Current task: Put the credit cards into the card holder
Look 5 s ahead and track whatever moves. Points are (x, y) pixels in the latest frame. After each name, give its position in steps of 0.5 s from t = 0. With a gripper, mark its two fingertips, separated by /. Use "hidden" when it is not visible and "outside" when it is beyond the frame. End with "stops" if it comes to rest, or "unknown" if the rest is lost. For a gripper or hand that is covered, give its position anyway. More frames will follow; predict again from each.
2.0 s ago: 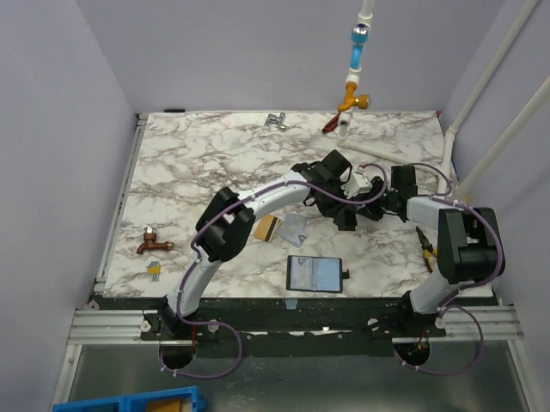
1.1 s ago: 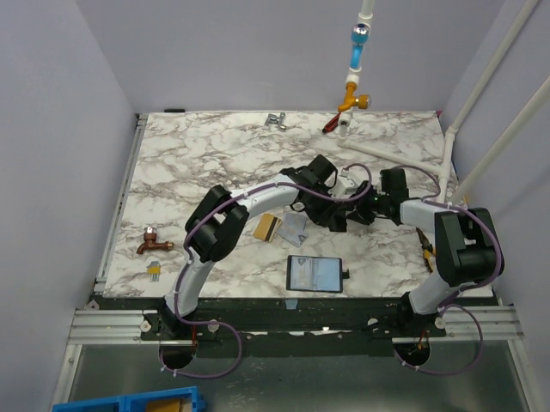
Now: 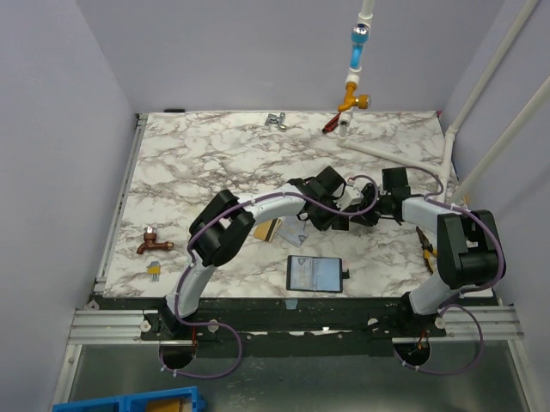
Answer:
robot's left gripper: (325, 227)/(326, 229) (330, 223)/(331, 225) (332, 204)/(333, 206) (335, 210)/(336, 212) (329, 224)/(331, 226) (330, 210)/(332, 212) (332, 207)/(334, 209) (330, 213)/(332, 215) (333, 216)/(335, 218) (324, 216)/(330, 221) (306, 192)/(321, 215)
robot's right gripper: (344, 212)/(351, 219) (345, 198)/(355, 208) (345, 193)/(353, 202) (344, 192)/(350, 199) (345, 197)/(346, 198) (345, 202)/(345, 202) (347, 210)/(347, 210) (351, 219)/(351, 219) (348, 208)/(352, 212) (346, 186)/(351, 191) (330, 188)/(335, 191)

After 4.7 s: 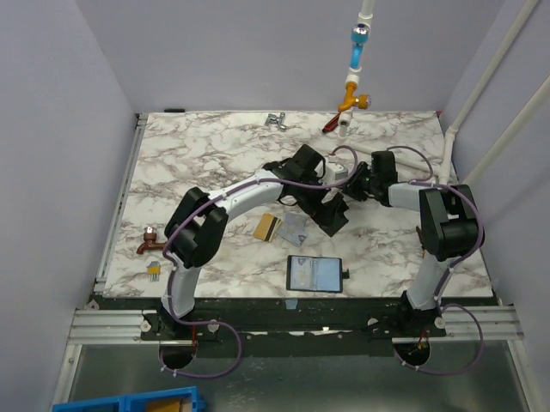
robot's left gripper: (316, 209)/(332, 226) (298, 186)/(312, 209) (290, 161)/(306, 187) (302, 206)/(310, 214) (320, 199)/(328, 204) (318, 208)/(326, 213) (318, 216)/(326, 220) (318, 220)/(324, 223) (315, 203)/(323, 209) (309, 219)/(315, 224) (298, 214)/(304, 218)
robot's right gripper: (337, 186)/(342, 191) (330, 192)/(336, 195) (336, 202)/(342, 205) (349, 214)/(355, 218) (345, 210)/(350, 215) (342, 213)/(346, 217) (342, 217)/(345, 220) (344, 220)/(346, 222) (346, 220)/(348, 223) (346, 191)/(352, 195) (329, 196)/(336, 199)

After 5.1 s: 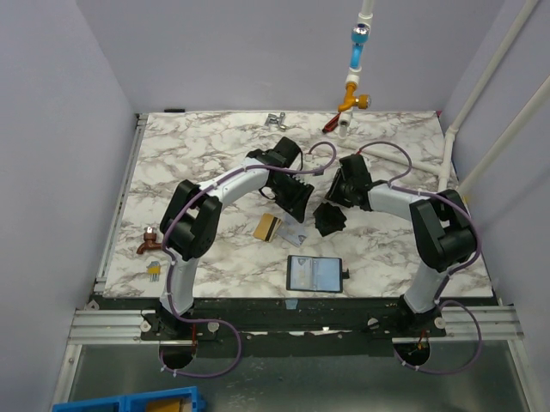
black credit card: (329, 220) (329, 222) (329, 224) (329, 225) (329, 228) (330, 231) (332, 234) stops
black credit card: (329, 221) (328, 223) (327, 225) (327, 227) (325, 230) (327, 232) (329, 235) (328, 236) (328, 237) (325, 241) (328, 258)
stack of black cards: (329, 220) (329, 222) (329, 224) (329, 225) (329, 228) (331, 231) (333, 234) stops
robot's left gripper: (296, 216)/(302, 221) (297, 215)/(303, 219) (309, 223)/(316, 227) (311, 228)/(317, 233) (313, 229)/(320, 234) (317, 232)/(321, 236) (318, 232)/(320, 234) (318, 232)/(320, 234) (318, 232)/(319, 234) (317, 232)/(319, 234) (309, 223)/(322, 235)
robot's right gripper: (327, 197)/(334, 200) (331, 213)/(339, 216) (333, 212)/(340, 215) (328, 203)/(335, 206) (336, 221)/(341, 224) (343, 223)/(348, 227) (343, 227)/(347, 231) (342, 228)/(343, 229) (339, 224)/(340, 225) (334, 229)/(334, 229) (336, 221)/(336, 221)

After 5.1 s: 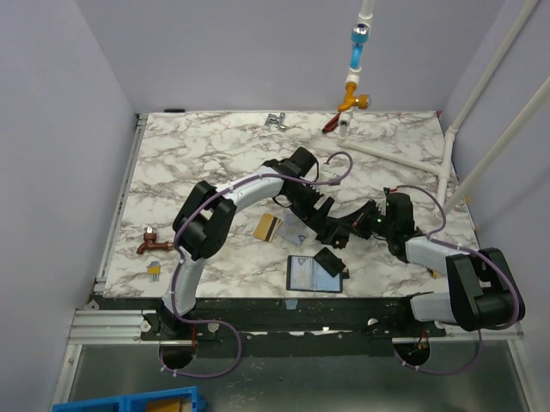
black credit card: (336, 233) (334, 232) (332, 226) (327, 219) (325, 214) (322, 211) (321, 203) (321, 202) (320, 203) (320, 255) (323, 261)
robot's left gripper: (311, 223)/(323, 234) (311, 220)/(320, 227) (314, 229)/(319, 233) (316, 225)/(319, 227) (319, 223)/(319, 223) (315, 218)/(315, 218) (316, 209)/(316, 209) (315, 211)/(315, 211) (308, 202)/(315, 206) (273, 199)/(288, 202) (283, 214)/(300, 221)
robot's right gripper: (337, 221)/(337, 221) (342, 222)/(342, 222) (342, 216)/(342, 216) (337, 209)/(337, 209) (335, 204)/(335, 204) (332, 205)/(333, 206) (332, 202)/(332, 204) (325, 203)/(325, 204) (325, 200)/(325, 200) (321, 254)/(321, 254) (324, 264)/(324, 264)

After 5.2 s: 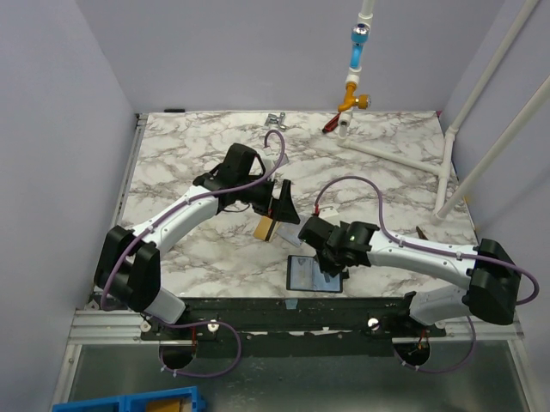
open black card holder with blue sleeves: (315, 274) (315, 274) (315, 274) (315, 274) (315, 274) (313, 274) (309, 275) (302, 276) stops
black credit card: (325, 263) (329, 281) (331, 283) (337, 265) (341, 257) (342, 265) (339, 271) (332, 274) stops
black credit card: hidden (329, 262) (328, 259) (336, 250) (341, 243) stops
robot's left gripper: (283, 213)/(300, 220) (281, 211)/(298, 218) (281, 210)/(298, 218) (281, 210)/(297, 218) (281, 209)/(298, 218) (286, 227)/(301, 240) (283, 241)/(296, 259) (279, 237)/(291, 257) (274, 241)/(284, 260) stops
robot's right gripper: (325, 265)/(325, 265) (329, 282)/(329, 282) (333, 281)/(333, 281) (333, 265)/(333, 265) (341, 242)/(341, 242) (345, 264)/(345, 264) (341, 270)/(341, 270) (330, 273)/(330, 273) (333, 270)/(333, 270) (331, 276)/(331, 276) (333, 277)/(333, 277)

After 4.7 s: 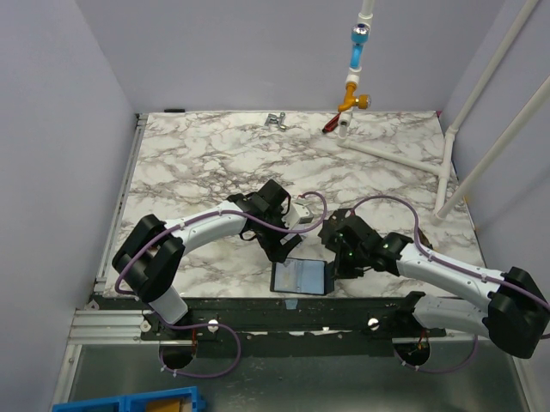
robot's left gripper: (274, 241)/(284, 261) (274, 241)/(284, 261) (274, 242)/(284, 261) (274, 242)/(284, 261) (273, 242)/(283, 261) (273, 242)/(283, 261) (273, 242)/(283, 261) (273, 242)/(283, 261) (273, 243)/(283, 261) (266, 254)/(270, 271) (268, 256)/(271, 271)

